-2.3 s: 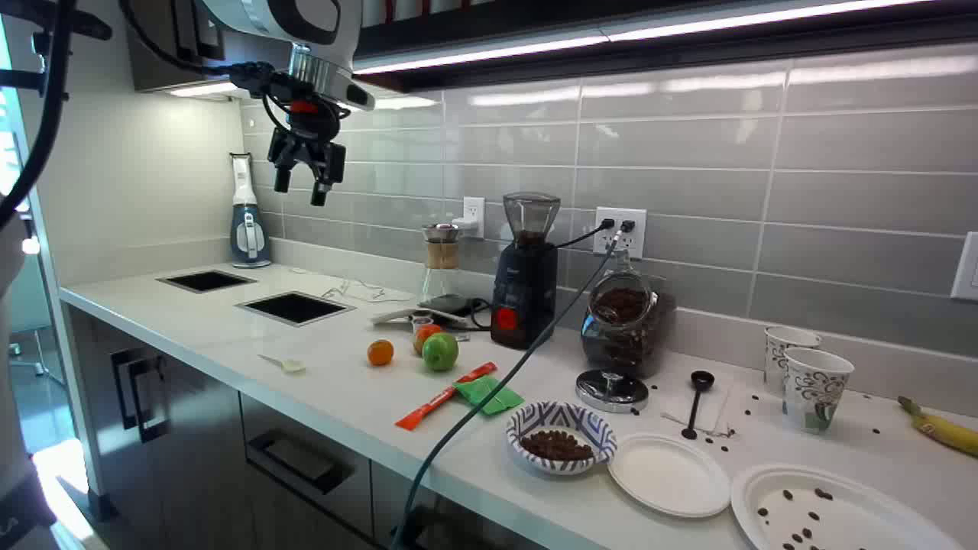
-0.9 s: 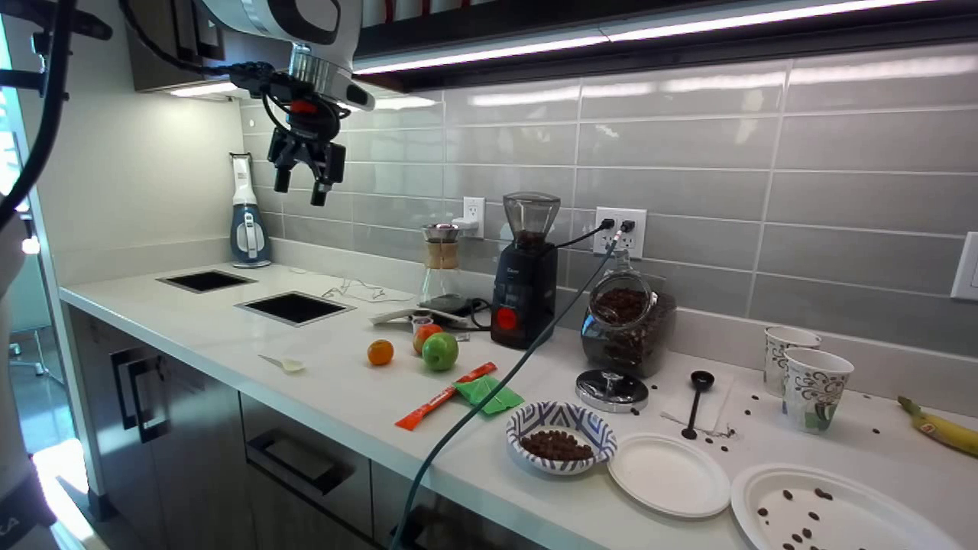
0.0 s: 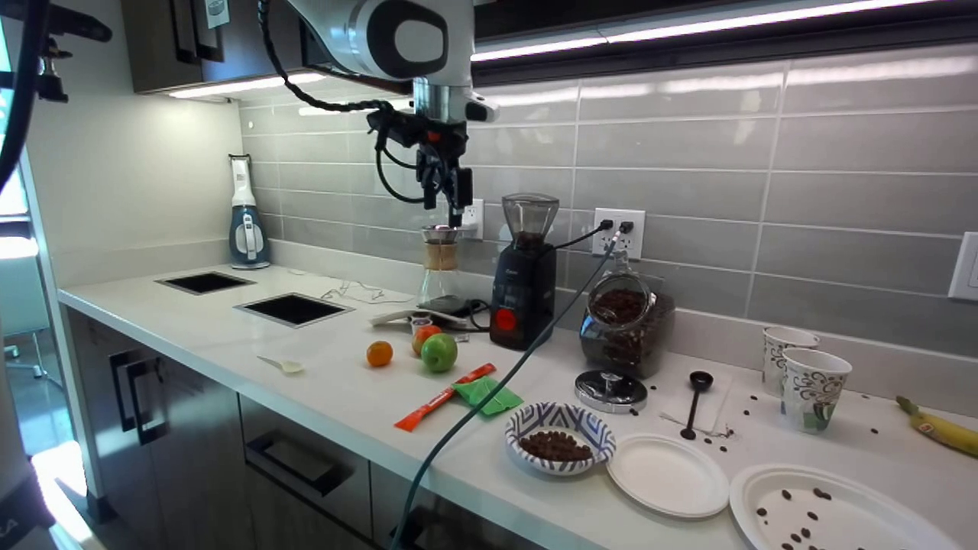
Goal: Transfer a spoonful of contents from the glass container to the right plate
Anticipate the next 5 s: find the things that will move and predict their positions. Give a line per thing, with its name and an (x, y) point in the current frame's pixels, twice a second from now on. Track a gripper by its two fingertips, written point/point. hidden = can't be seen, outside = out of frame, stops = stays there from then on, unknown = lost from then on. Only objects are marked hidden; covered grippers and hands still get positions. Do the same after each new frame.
gripper: (456, 225)/(432, 209) (531, 265)/(498, 256) (540, 271)/(507, 262) (540, 271)/(507, 261) (541, 271)/(507, 261) (540, 271)/(507, 261) (540, 271)/(507, 261) (540, 271)/(507, 261) (548, 272)/(514, 262) (626, 304)/(580, 294) (694, 328)/(633, 322)

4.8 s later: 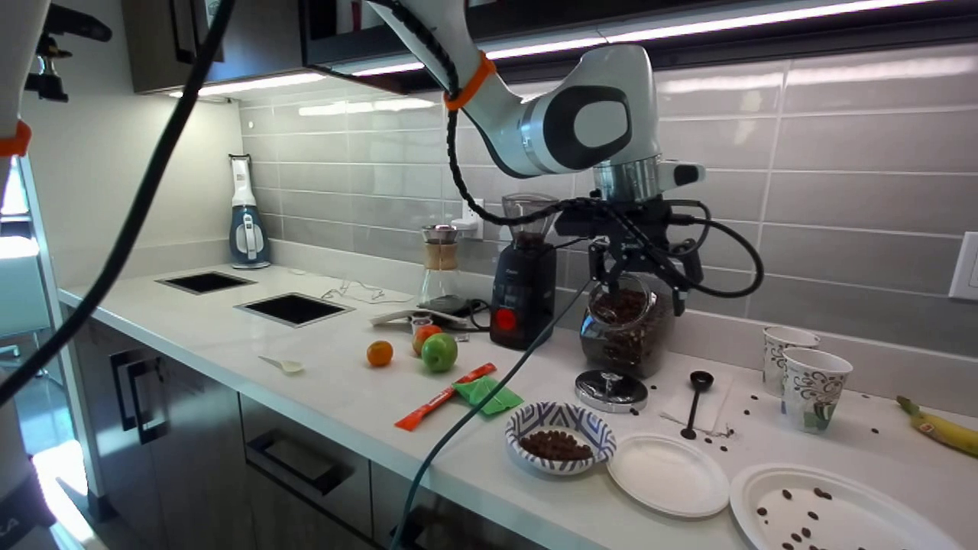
gripper: (677, 313)/(619, 307) (712, 368)/(652, 359) (731, 397)/(671, 383) (727, 401)/(669, 388) (723, 409)/(668, 396) (728, 416)/(674, 401) (719, 416)/(674, 400) (705, 415)/(678, 405) stops

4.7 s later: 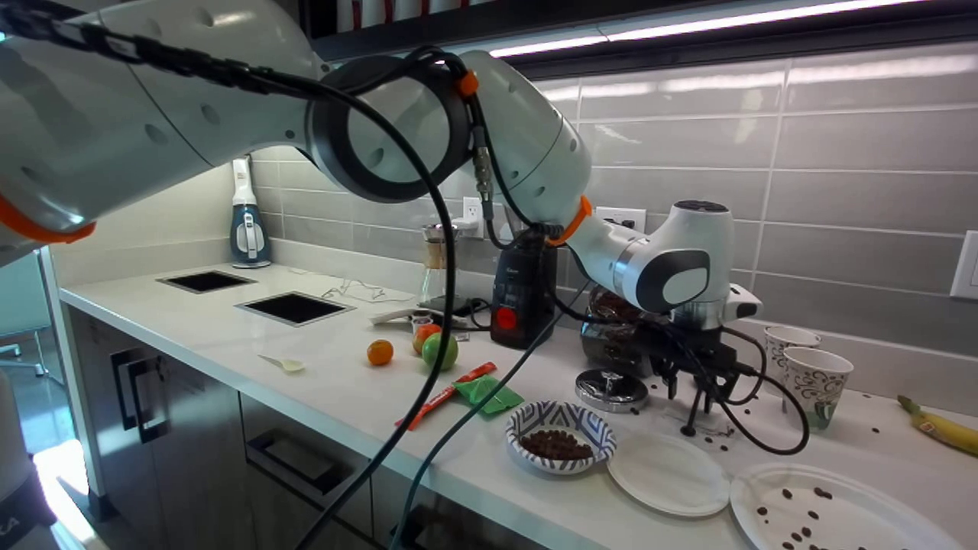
black long-handled spoon: (695, 403) (695, 402) (692, 400) (697, 398) (682, 392) (644, 373) (625, 342) (607, 313) (617, 307) (625, 310) (630, 312)
gripper: (707, 411)/(674, 399) (698, 405)/(683, 400) (694, 404)/(689, 402) (708, 407)/(703, 405) (686, 398)/(680, 396) (640, 374)/(634, 373) (619, 324)/(614, 323) (603, 308)/(598, 307) (619, 306)/(614, 305) (626, 313)/(622, 313) (635, 312)/(630, 314)

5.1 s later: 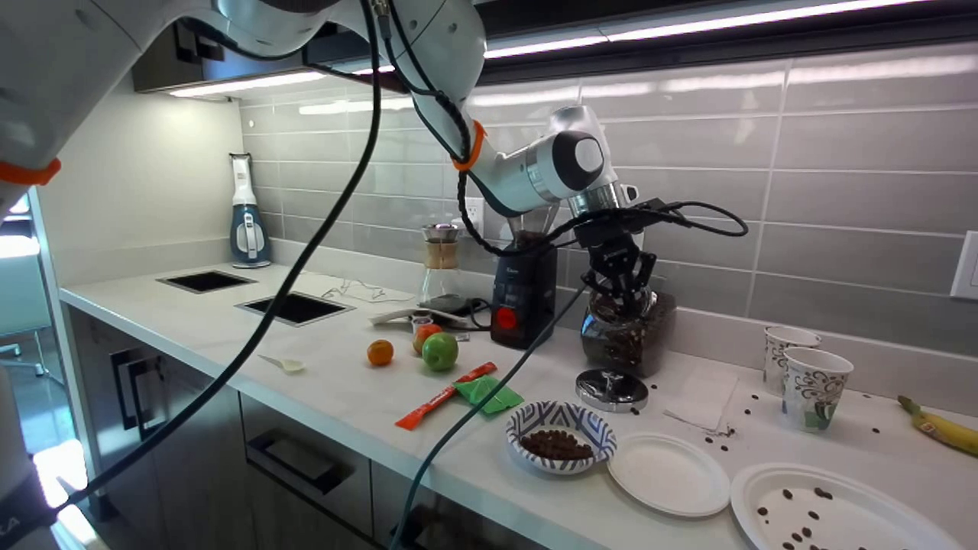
black long-handled spoon: (631, 312) (635, 310) (633, 313) (631, 316) (628, 318) (627, 318) (624, 314) (620, 312) (615, 311) (609, 311) (602, 313)
gripper: (636, 313)/(632, 315) (639, 308)/(635, 310) (636, 310)/(633, 312) (637, 313)/(634, 315) (631, 316)/(627, 318) (624, 318)/(620, 320) (622, 317)/(618, 318) (617, 316)/(613, 316) (614, 315)/(611, 315) (607, 313)/(603, 313) (598, 315)/(593, 314)

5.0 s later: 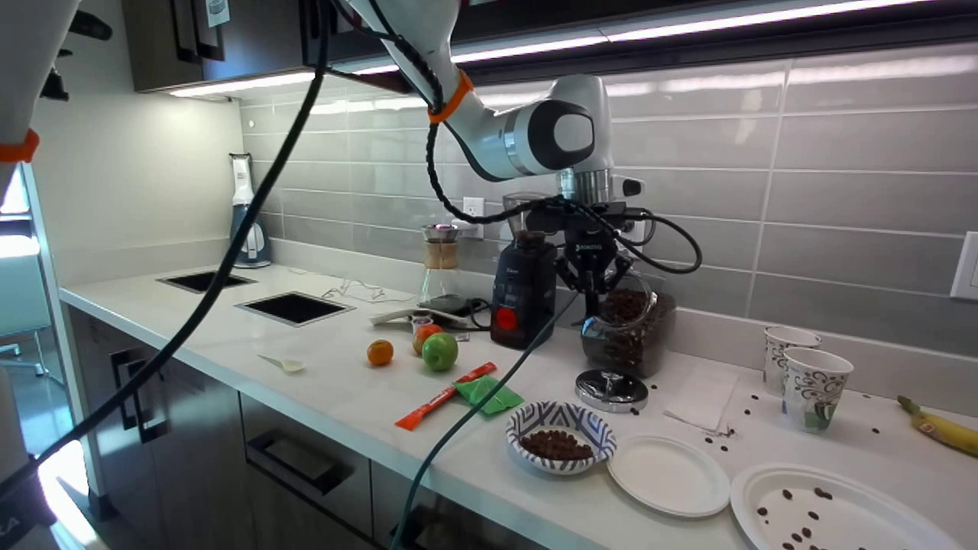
black long-handled spoon: (602, 313) (622, 318) (659, 328) (694, 344) (725, 370) (752, 406) (784, 443) (815, 468) (831, 470) (848, 465) (869, 449)
spoonful of coffee beans: (616, 309) (642, 314) (683, 324) (729, 342) (777, 373) (814, 418) (853, 459) (888, 482) (906, 478) (918, 467) (928, 446)
gripper: (598, 315)/(593, 314) (610, 318)/(605, 318) (641, 329)/(636, 327) (678, 348)/(673, 345) (704, 367)/(701, 363) (719, 396)/(717, 392) (758, 442)/(755, 438) (778, 465)/(774, 462) (805, 469)/(799, 468) (829, 467)/(821, 467) (851, 448)/(843, 450)

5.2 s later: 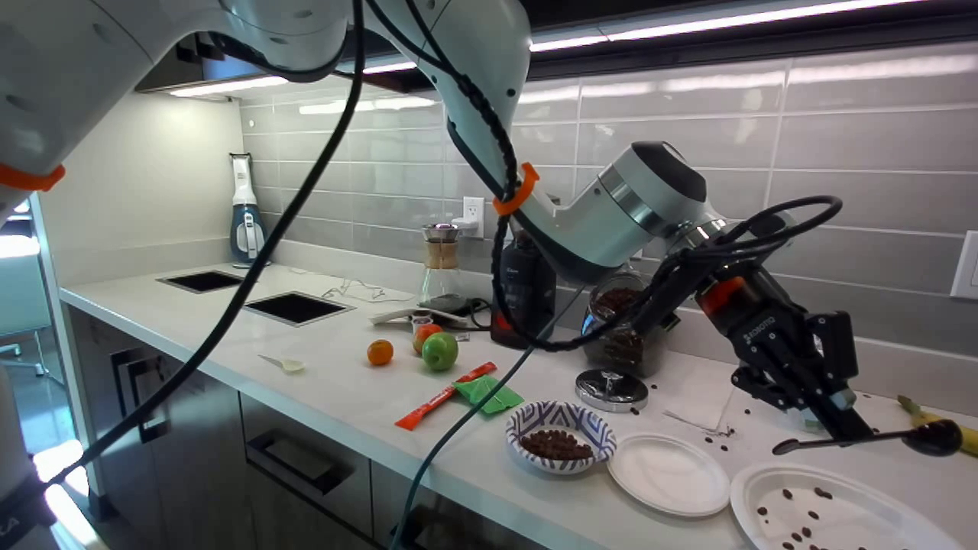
black long-handled spoon: (877, 440) (886, 420) (897, 400) (915, 388) (924, 375) (933, 366) (937, 364) (945, 361) (880, 367) (829, 366) (781, 363)
spoonful of coffee beans: (932, 435) (901, 471) (869, 505) (840, 532) stops
gripper: (865, 438)/(856, 441) (877, 413)/(870, 418) (889, 396)/(882, 403) (906, 376)/(900, 384) (916, 359)/(912, 368) (927, 354)/(924, 363) (930, 351)/(927, 360) (936, 343)/(934, 352) (883, 359)/(879, 367) (801, 365)/(795, 370) (731, 367)/(725, 369)

